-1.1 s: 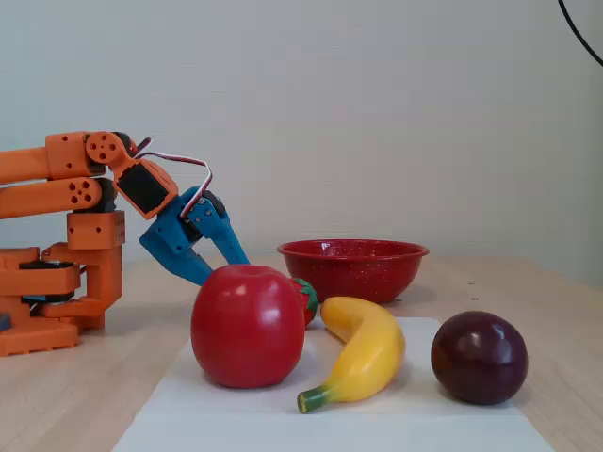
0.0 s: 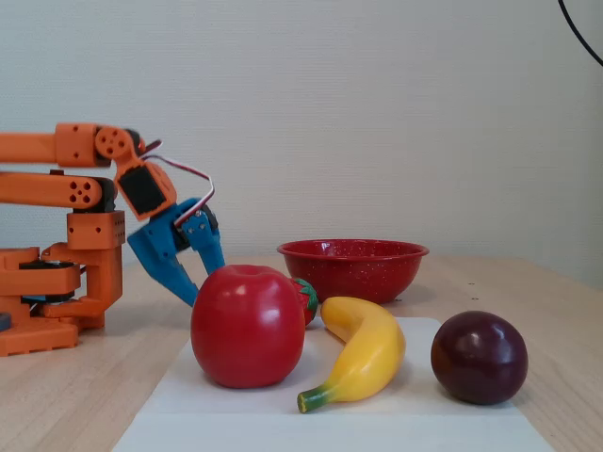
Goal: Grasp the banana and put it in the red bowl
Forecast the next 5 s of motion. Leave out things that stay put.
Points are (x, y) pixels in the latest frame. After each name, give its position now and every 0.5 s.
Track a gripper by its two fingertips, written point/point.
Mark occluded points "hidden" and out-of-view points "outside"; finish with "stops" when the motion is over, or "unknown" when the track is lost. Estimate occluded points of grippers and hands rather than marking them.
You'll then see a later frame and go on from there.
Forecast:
yellow banana: (364, 350) (364, 350) (364, 350) (364, 350) (364, 350) (364, 350) (363, 350) (361, 351) (341, 353) (351, 281) (353, 210)
blue robot gripper: (216, 318)/(227, 310) (222, 255)/(230, 248) (249, 229)/(258, 224) (271, 246)/(330, 231) (288, 274)/(403, 245) (295, 311)/(429, 266) (307, 352)/(434, 316) (328, 358)/(408, 348) (331, 357)/(390, 354) (345, 285)/(409, 286) (346, 222)/(405, 220)

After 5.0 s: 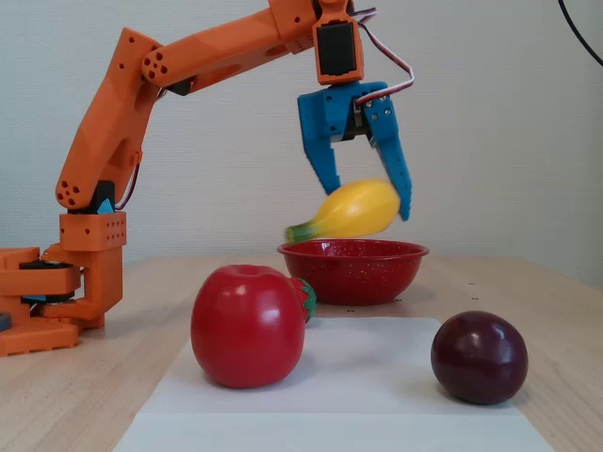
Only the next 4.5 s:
yellow banana: (353, 210) (350, 189) (343, 181) (343, 204) (342, 236) (344, 244) stops
blue robot gripper: (346, 222)/(405, 220) (338, 203)/(386, 193) (334, 198)/(372, 179) (331, 210)/(368, 191) (328, 226)/(365, 208) (327, 182)/(340, 174) (290, 166)/(296, 159) (251, 196)/(257, 189) (250, 249)/(256, 241) (254, 272)/(261, 263)

